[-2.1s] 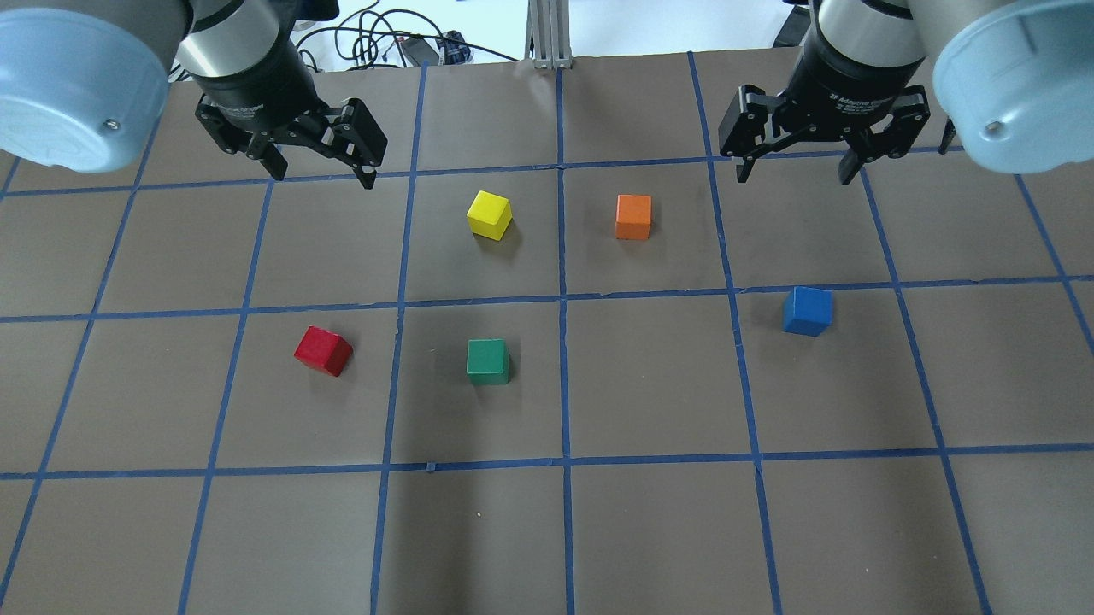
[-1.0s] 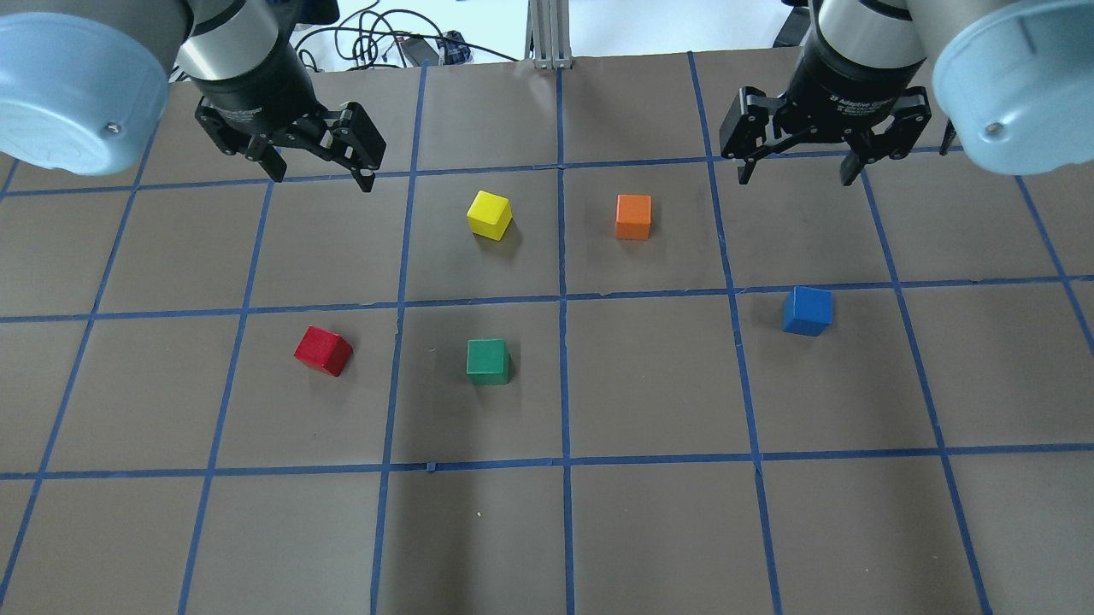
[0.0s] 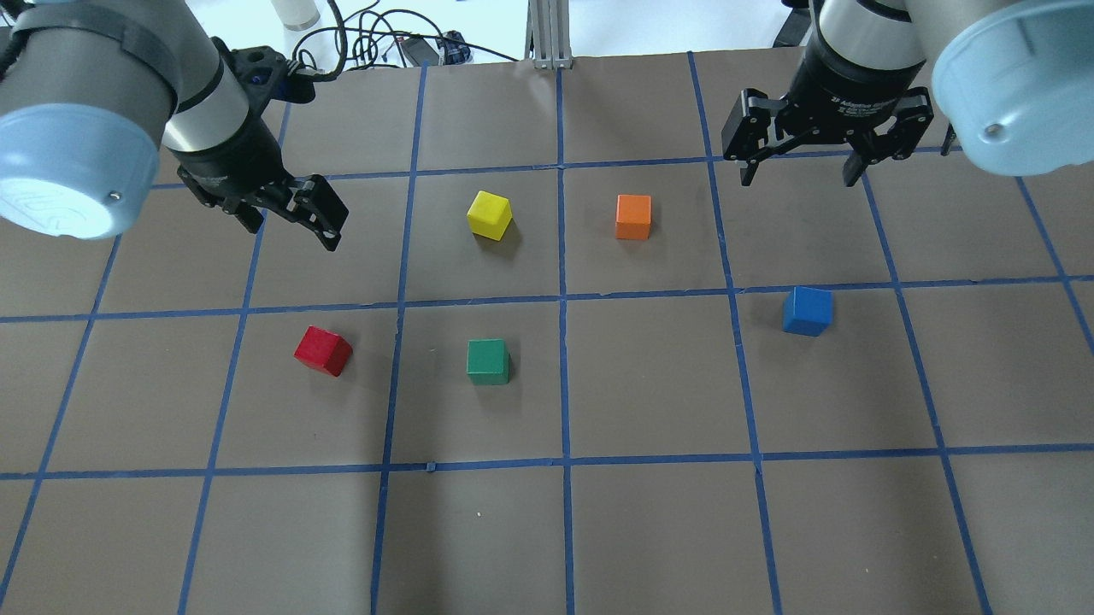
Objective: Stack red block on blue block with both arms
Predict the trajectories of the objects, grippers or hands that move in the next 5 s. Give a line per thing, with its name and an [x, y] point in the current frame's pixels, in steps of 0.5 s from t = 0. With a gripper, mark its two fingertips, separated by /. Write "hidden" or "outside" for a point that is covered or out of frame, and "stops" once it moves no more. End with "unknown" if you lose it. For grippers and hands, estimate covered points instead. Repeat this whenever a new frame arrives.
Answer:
red block: [323, 352] [323, 352] [323, 352] [323, 352] [323, 350] [327, 335] [355, 274] [447, 259] [547, 305] [590, 335] [598, 344]
robot's left gripper: [260, 227]/[332, 242] [272, 271]/[333, 292] [264, 323]/[316, 347] [273, 342]/[324, 363] [285, 346]/[338, 360] [308, 333]/[341, 341] [336, 273]/[373, 277] [431, 255]/[471, 255] [528, 305]/[568, 304] [572, 335]/[611, 335] [581, 346]/[618, 345]

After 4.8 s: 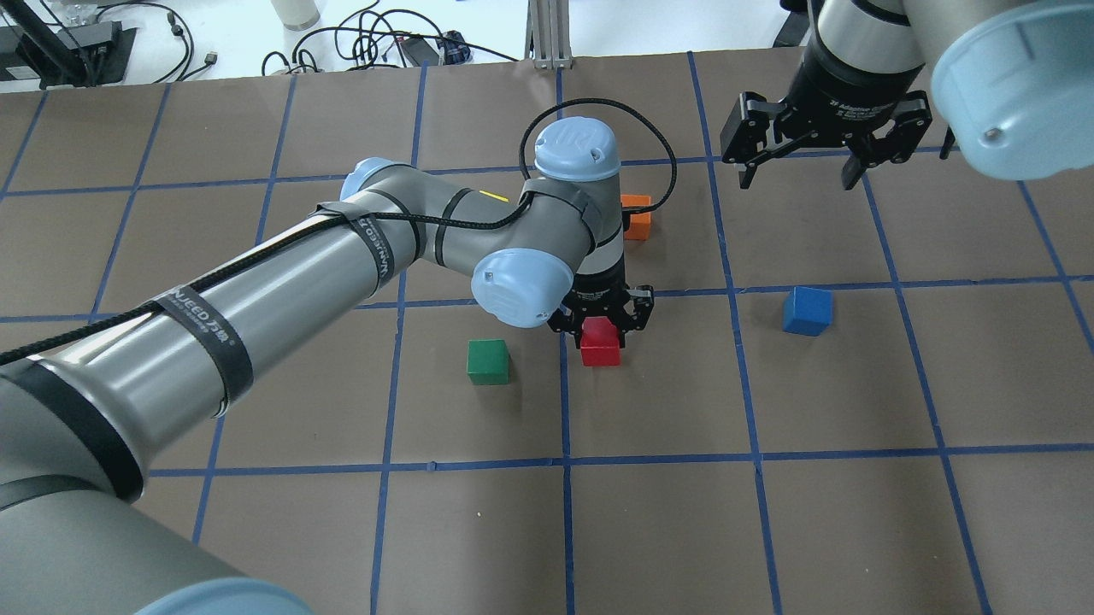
red block: [600, 342] [595, 348] [595, 349] [595, 349] [595, 349] [595, 349] [595, 349] [593, 350] [597, 349] [632, 332] [666, 315]
robot's left gripper: [580, 342]/[617, 341] [575, 346]/[612, 345] [548, 308]/[613, 306] [451, 228]/[523, 219] [319, 172]/[403, 164] [293, 159]/[380, 152] [293, 160]/[379, 153] [293, 162]/[380, 155] [293, 170]/[378, 166] [306, 202]/[387, 198] [302, 204]/[384, 201]
robot's right gripper: [747, 180]/[841, 182] [747, 179]/[842, 180] [747, 181]/[841, 182] [735, 202]/[827, 207] [659, 248]/[740, 259] [564, 299]/[630, 314] [562, 343]/[624, 356] [567, 357]/[626, 366] [578, 361]/[614, 366] [580, 358]/[616, 363] [601, 340]/[639, 346]

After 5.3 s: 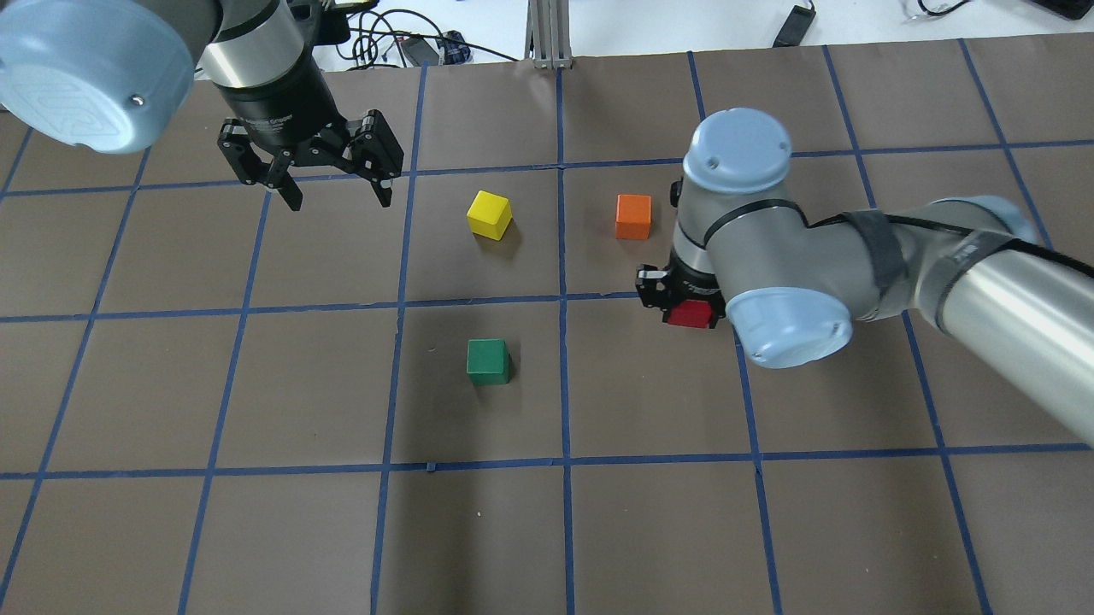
red block: [689, 304] [788, 283] [830, 283] [826, 295] stops
robot's left gripper: [302, 204]/[384, 201] [303, 206]/[385, 203] [307, 209]/[389, 206] [308, 208]/[390, 205] [308, 206]/[389, 203] [307, 206]/[389, 203] [307, 206]/[389, 203] [306, 203]/[388, 200] [304, 200]/[387, 197] [302, 192]/[385, 188] [298, 165]/[382, 161]
robot's right gripper: [665, 317]/[705, 323] [767, 289]/[809, 294] [805, 292]/[847, 296] [803, 303]/[843, 310] [802, 308]/[842, 316] [801, 305]/[842, 312] [795, 290]/[856, 301] [793, 233]/[868, 243] [752, 179]/[841, 180] [734, 180]/[825, 179] [706, 194]/[794, 192]

